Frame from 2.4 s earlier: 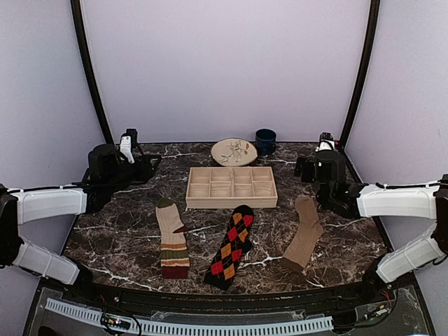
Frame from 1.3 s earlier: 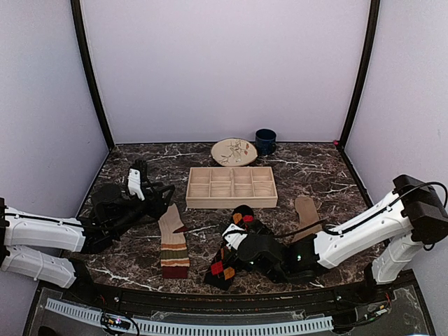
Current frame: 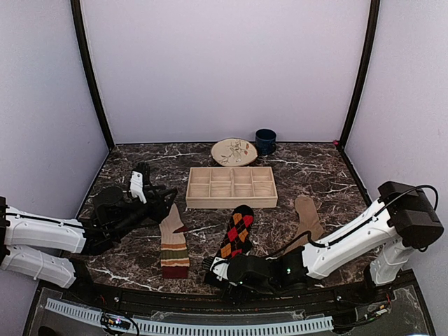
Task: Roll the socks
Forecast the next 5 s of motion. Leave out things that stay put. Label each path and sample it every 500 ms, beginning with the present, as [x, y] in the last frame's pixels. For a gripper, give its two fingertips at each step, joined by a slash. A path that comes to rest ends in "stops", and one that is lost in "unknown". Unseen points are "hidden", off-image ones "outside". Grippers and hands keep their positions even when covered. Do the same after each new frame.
robot's left gripper: [165, 187]/[176, 190] [166, 188]/[177, 192] [167, 189]/[178, 192] [167, 189]/[179, 193] [168, 191]/[180, 195] [169, 191]/[182, 196] [169, 190]/[181, 194] [168, 191]/[181, 195] [167, 192]/[179, 196] [170, 195]/[183, 201] [181, 214]/[192, 224]
robot's right gripper: [216, 293]/[228, 265] [217, 287]/[228, 263] [216, 291]/[226, 269] [215, 285]/[221, 273] [216, 285]/[221, 274] [214, 280]/[221, 268] [209, 295]/[217, 280] [208, 286]/[214, 275] [208, 277]/[209, 276] [217, 272]/[217, 272] [212, 265]/[213, 264]

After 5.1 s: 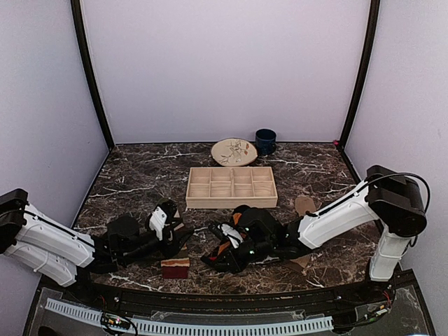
robot's left gripper: [182, 219]/[193, 230] [190, 240]/[199, 254] [206, 245]/[213, 258] [210, 243]/[218, 255] [208, 244]/[216, 254] [207, 247]/[213, 255] [211, 249]/[215, 254] [208, 250]/[215, 256] [200, 247]/[209, 254] [203, 251]/[210, 258] [208, 253]/[213, 258]
robot's right gripper: [213, 265]/[213, 265] [216, 263]/[216, 262] [217, 262]/[217, 262] [217, 262]/[218, 261] [218, 262]/[221, 261] stops

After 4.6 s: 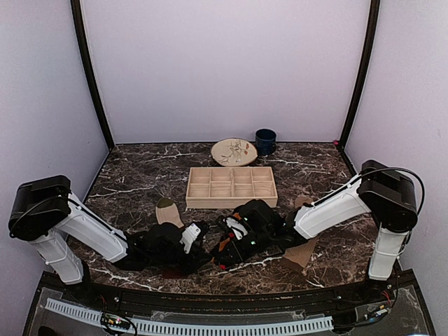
robot's left gripper: [205, 251]/[211, 258] [211, 254]/[215, 257] [219, 254]/[220, 254] [218, 254]/[219, 254] [218, 253]/[218, 254] [218, 253]/[218, 253] [218, 253]/[218, 254] [217, 254]/[217, 254] [216, 254]/[216, 255] [212, 253]/[215, 255] [201, 245]/[207, 250]
robot's right gripper: [219, 259]/[222, 258] [218, 260]/[221, 258] [218, 258]/[225, 254] [224, 255]/[235, 247] [221, 255]/[232, 243] [227, 233]/[234, 226] [223, 272]/[233, 259] [221, 269]/[230, 256] [223, 265]/[231, 254] [224, 262]/[225, 261] [224, 263]/[225, 262]

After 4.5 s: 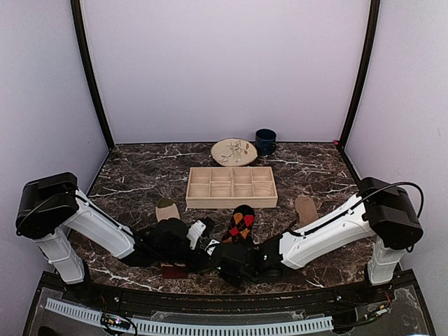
robot's left gripper: [211, 252]/[215, 255] [201, 245]/[207, 250] [206, 255]/[212, 261] [214, 254]/[220, 260] [213, 254]/[218, 259] [212, 258]/[217, 262] [220, 256]/[225, 261] [220, 253]/[226, 258] [220, 248]/[227, 253] [225, 244]/[232, 249] [219, 240]/[225, 245]
robot's right gripper: [224, 262]/[225, 261] [224, 263]/[224, 262] [224, 263]/[225, 263] [223, 263]/[224, 262] [227, 261]/[227, 261] [229, 260]/[229, 259] [229, 259]/[229, 259] [230, 259]/[231, 259] [231, 259]/[231, 259] [232, 259]/[233, 259] [239, 254]/[239, 254]

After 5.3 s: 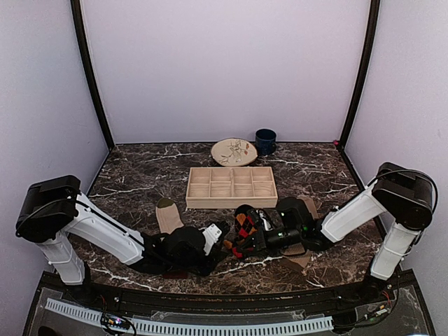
black red orange argyle sock: [244, 234] [245, 234] [246, 234] [246, 234] [247, 234] [250, 233] [251, 232] [249, 235] [246, 240] [243, 244] [245, 246]
robot's left gripper: [220, 248]/[226, 254] [225, 244]/[231, 250] [231, 243]/[237, 248] [230, 247]/[236, 253] [233, 245]/[238, 251] [237, 243]/[241, 247] [238, 241]/[243, 245] [230, 242]/[235, 248] [210, 232]/[217, 239] [207, 238]/[215, 245] [206, 244]/[213, 252]
robot's right gripper: [237, 250]/[238, 250] [238, 252]/[238, 253] [239, 251]/[240, 252] [240, 251]/[241, 251] [241, 252]/[242, 253] [243, 249]/[246, 251] [242, 248]/[249, 248] [242, 243]/[244, 243] [238, 262]/[239, 262] [221, 267]/[221, 267] [233, 268]/[233, 268]

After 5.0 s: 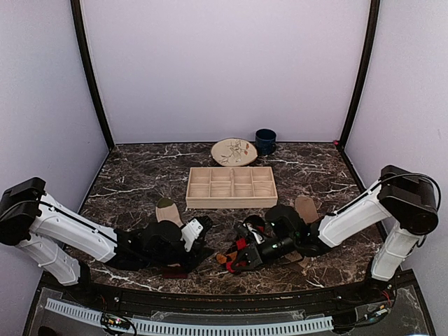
black red orange argyle sock: [245, 246] [246, 246] [247, 246] [248, 245] [250, 238] [251, 236] [251, 235] [249, 236] [245, 246] stops
robot's left gripper: [206, 243]/[213, 251] [212, 247]/[218, 256] [228, 251]/[234, 260] [229, 254]/[235, 262] [230, 253]/[235, 259] [232, 250]/[237, 255] [236, 248]/[241, 253] [226, 247]/[233, 255] [208, 248]/[216, 258] [205, 251]/[213, 265] [210, 250]/[217, 265]
robot's right gripper: [232, 268]/[232, 268] [237, 268]/[238, 268] [236, 268]/[236, 268] [236, 266]/[237, 267] [239, 259]/[244, 258] [241, 255]/[246, 254] [246, 253]/[252, 250] [241, 255]/[242, 254] [237, 266]/[238, 266] stops

